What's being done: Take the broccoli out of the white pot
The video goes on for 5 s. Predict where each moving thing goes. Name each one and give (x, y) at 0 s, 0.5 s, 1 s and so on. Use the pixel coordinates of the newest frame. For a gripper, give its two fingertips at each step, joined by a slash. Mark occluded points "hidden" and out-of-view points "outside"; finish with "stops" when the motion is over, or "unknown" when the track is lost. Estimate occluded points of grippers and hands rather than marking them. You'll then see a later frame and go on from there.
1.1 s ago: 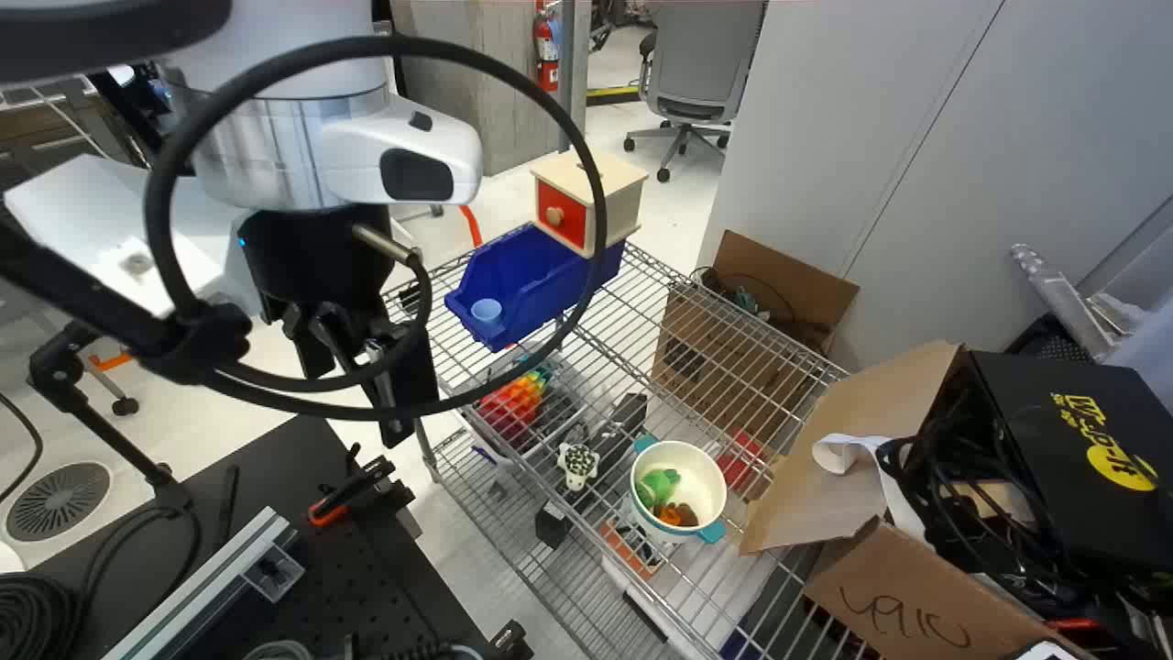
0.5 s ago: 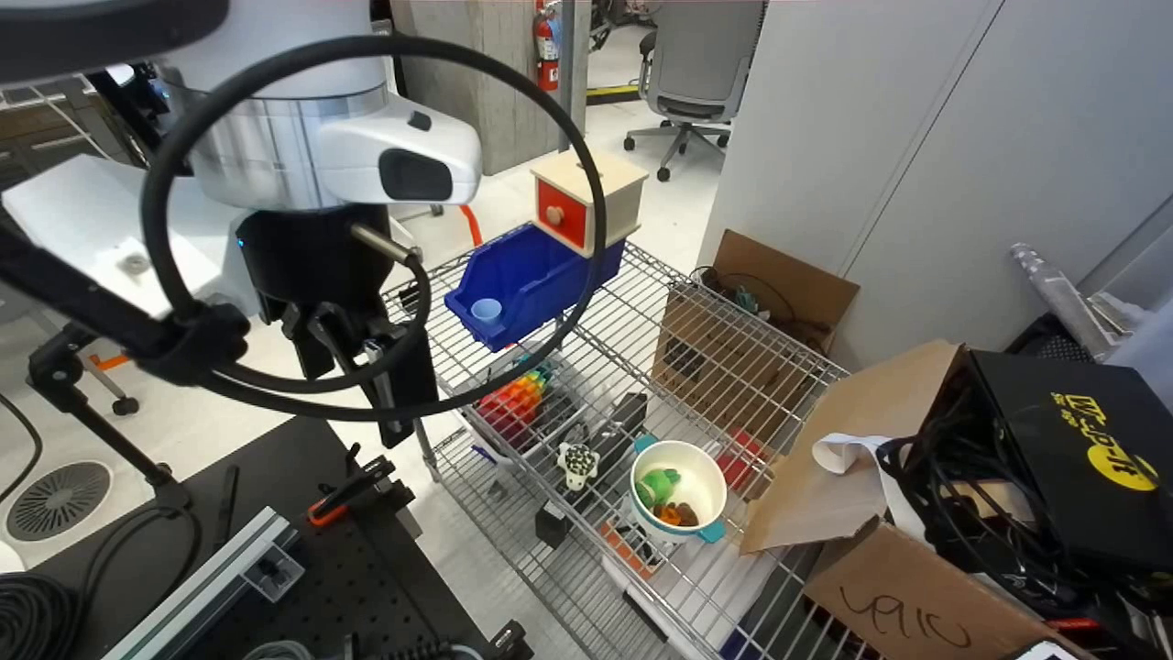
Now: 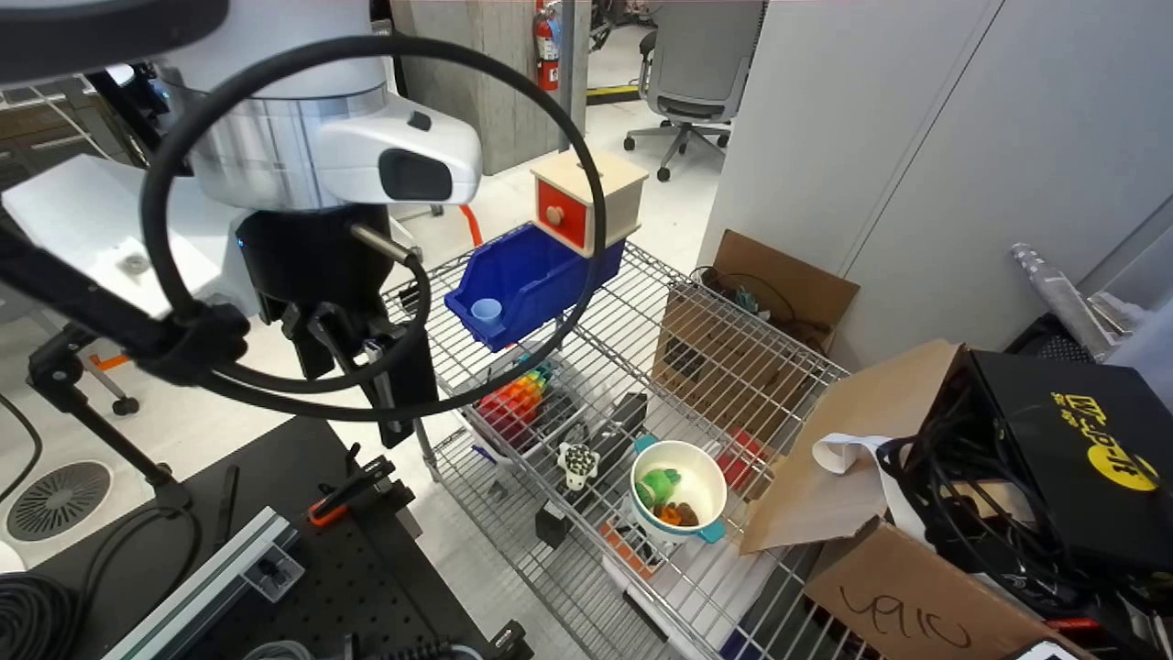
gripper: (399, 436)/(326, 377) (399, 436)/(326, 377) (437, 431)/(370, 375) (566, 380)/(503, 336) (665, 391)/(611, 345) (685, 423)/(643, 372) (693, 450)/(657, 396) (696, 469)/(661, 414) (699, 483)/(665, 427) (701, 500)/(668, 442) (700, 505)/(669, 449)

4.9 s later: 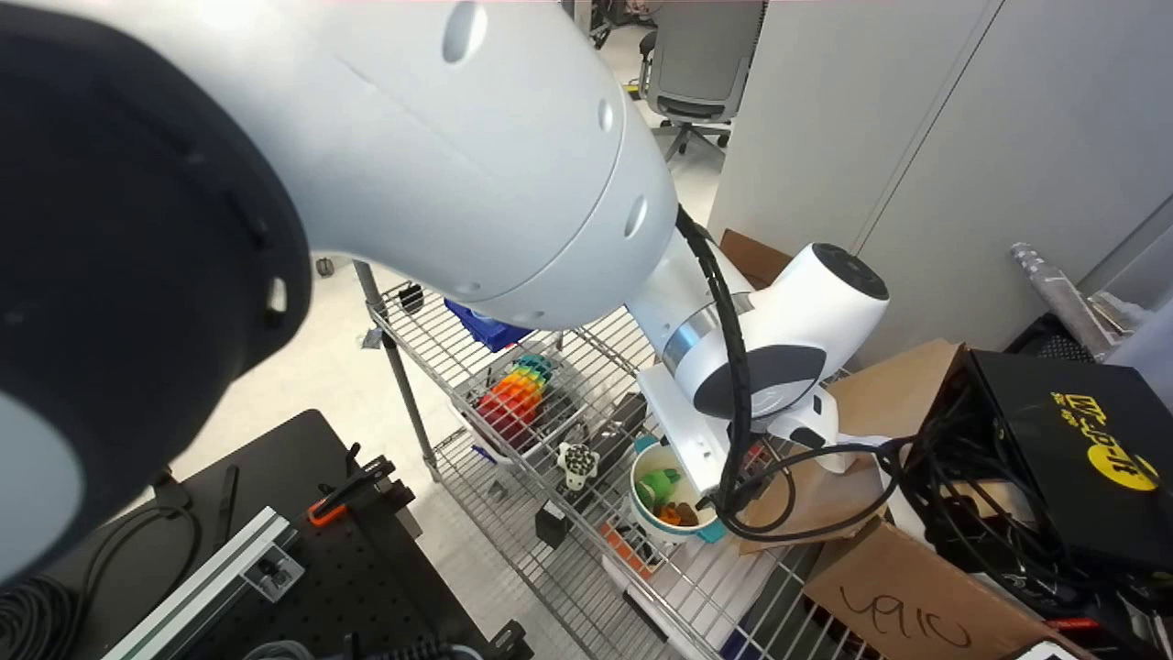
green toy broccoli: (660, 484) (660, 484) (659, 484) (659, 485) (663, 489) (667, 493) (657, 437) (641, 371) (630, 347) (625, 362) (621, 377)
gripper: (700, 505)/(668, 446) (691, 496)/(673, 464) (681, 488)/(671, 471) (684, 506)/(660, 470) (665, 494)/(662, 489) (683, 484)/(683, 483) (682, 449)/(682, 448) (654, 344)/(654, 344) (639, 339)/(638, 338) (628, 373)/(625, 368) (637, 376)/(617, 349)

